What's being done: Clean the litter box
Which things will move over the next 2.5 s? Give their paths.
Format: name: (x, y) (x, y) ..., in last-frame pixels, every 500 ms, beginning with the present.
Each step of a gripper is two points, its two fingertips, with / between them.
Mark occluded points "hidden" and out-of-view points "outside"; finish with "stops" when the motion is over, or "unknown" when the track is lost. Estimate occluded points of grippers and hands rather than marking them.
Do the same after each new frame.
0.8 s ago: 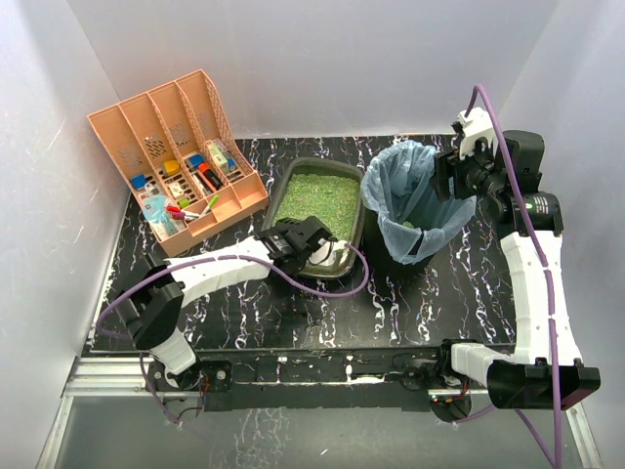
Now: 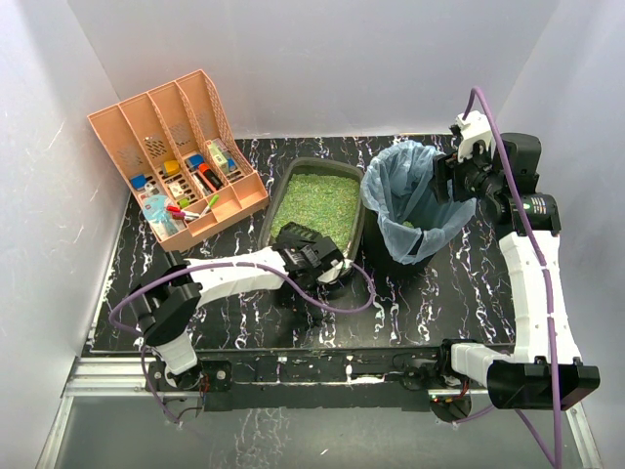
robot's left gripper: (278, 239)/(274, 256) (287, 228)/(287, 265) (247, 182)/(274, 213) (144, 175)/(187, 171) (126, 180)/(172, 174) (129, 189)/(175, 186)
robot's right gripper: (431, 182)/(458, 172) (431, 181)/(458, 170) (435, 155)/(476, 142) (442, 139)/(487, 132) (451, 152)/(500, 143) (462, 167)/(512, 160)

